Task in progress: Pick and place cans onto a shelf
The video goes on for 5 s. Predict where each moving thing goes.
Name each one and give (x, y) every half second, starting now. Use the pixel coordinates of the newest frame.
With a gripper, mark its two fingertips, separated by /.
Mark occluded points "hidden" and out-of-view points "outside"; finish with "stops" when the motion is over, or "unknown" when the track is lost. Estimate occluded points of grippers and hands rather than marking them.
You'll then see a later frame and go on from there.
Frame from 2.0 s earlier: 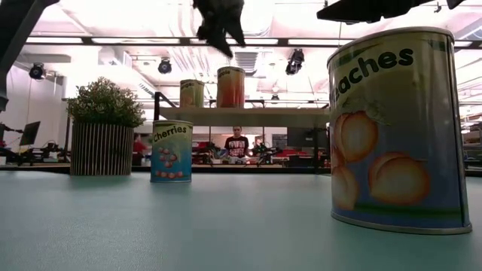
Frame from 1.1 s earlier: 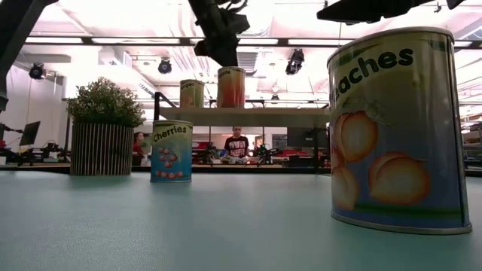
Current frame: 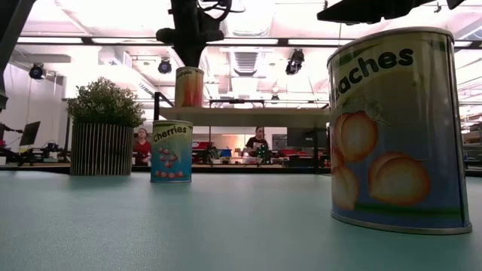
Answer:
robot's left gripper: (193, 75)/(193, 75) (205, 54)/(205, 54) (187, 49)/(187, 49) (209, 28)/(209, 28) (180, 41)/(180, 41) (171, 62)/(171, 62) (173, 67)/(173, 67) (175, 71)/(175, 71) (178, 75)/(178, 75) stops
robot's right gripper: (319, 17)/(319, 17) (319, 17)/(319, 17) (319, 17)/(319, 17) (301, 44)/(301, 44) (250, 48)/(250, 48) (219, 59)/(219, 59) (206, 65)/(206, 65) (204, 71)/(204, 71) (203, 61)/(203, 61) (201, 70)/(201, 70) (203, 72)/(203, 72)

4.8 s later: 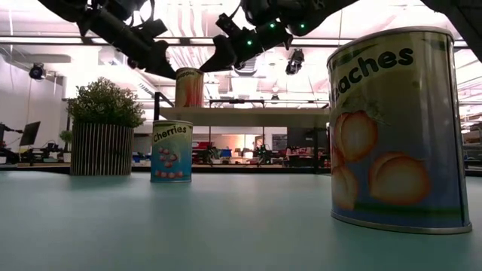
robot's left gripper: (177, 77)/(177, 77) (178, 74)/(178, 74) (175, 76)/(175, 76) (170, 69)/(170, 69) (172, 58)/(172, 58) (174, 55)/(174, 55) (178, 49)/(178, 49) (179, 37)/(179, 37) (168, 53)/(168, 53) (167, 47)/(167, 47) (168, 78)/(168, 76)
robot's right gripper: (202, 71)/(202, 71) (203, 72)/(203, 72) (203, 71)/(203, 71) (209, 60)/(209, 60) (217, 83)/(217, 83) (210, 89)/(210, 89) (207, 87)/(207, 87) (204, 88)/(204, 88) (222, 70)/(222, 70) (245, 46)/(245, 46) (273, 37)/(273, 37)

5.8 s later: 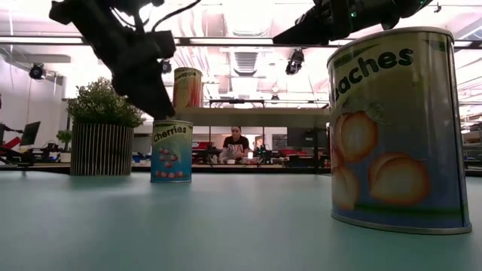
blue cherries can: (172, 151) (171, 151) (171, 151) (183, 129) (209, 67) (236, 28) (251, 48) (249, 73) (246, 88) stops
robot's left gripper: (166, 120)/(173, 114) (169, 130)/(178, 132) (167, 136)/(176, 140) (175, 133)/(180, 133) (205, 59)/(209, 48) (226, 14)/outside (247, 35)/(253, 30) (239, 72)/(249, 70) (238, 76)/(248, 75) (238, 82)/(248, 83) (237, 80)/(247, 80)
robot's right gripper: (275, 41)/(275, 41) (275, 42)/(275, 42) (276, 43)/(276, 43) (276, 43)/(276, 43) (285, 45)/(285, 45) (309, 22)/(309, 22) (316, 18)/(316, 18) stops

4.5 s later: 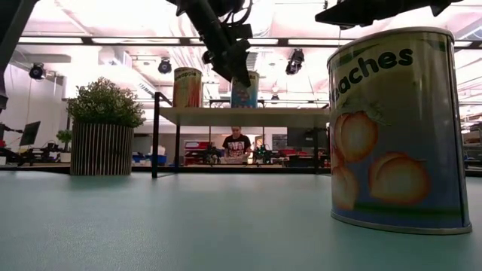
blue cherries can: (245, 91) (244, 91) (244, 91) (244, 91) (244, 91) (244, 91) (244, 91) (243, 91) (234, 92) (223, 93) (217, 94)
robot's left gripper: (238, 82)/(248, 83) (237, 80)/(247, 80) (236, 73)/(245, 73) (234, 49)/(241, 44) (210, 6)/outside (171, 10)/outside (144, 12)/(145, 11) (129, 7)/(129, 7) stops
robot's right gripper: (315, 18)/(315, 18) (315, 18)/(315, 18) (315, 18)/(315, 18) (315, 18)/(315, 18) (289, 51)/(289, 51) (274, 76)/(274, 76) (272, 88)/(272, 88) (256, 96)/(256, 96) (248, 96)/(248, 96) (237, 95)/(237, 95) (231, 90)/(231, 90)

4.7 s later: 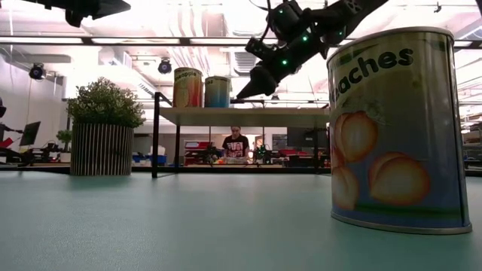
robot's right gripper: (239, 97)/(239, 97) (228, 82)/(228, 82) (220, 86)/(220, 86) (217, 83)/(217, 83) (214, 96)/(214, 96) (228, 100)/(228, 100) (220, 89)/(220, 89) (237, 81)/(237, 81) (217, 58)/(217, 58) (213, 73)/(213, 73) (217, 82)/(217, 82)

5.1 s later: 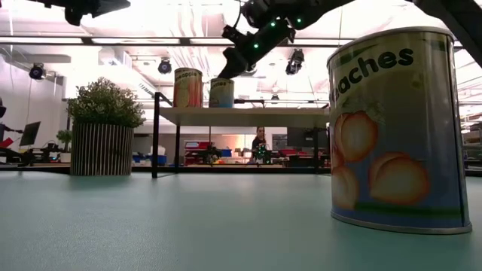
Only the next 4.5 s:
robot's right gripper: (219, 81)/(219, 81) (226, 73)/(226, 73) (228, 85)/(228, 85) (244, 92)/(244, 92) (234, 95)/(234, 95) (238, 83)/(238, 83) (216, 76)/(216, 76) (217, 86)/(217, 86) (216, 84)/(216, 84) (221, 80)/(221, 80)

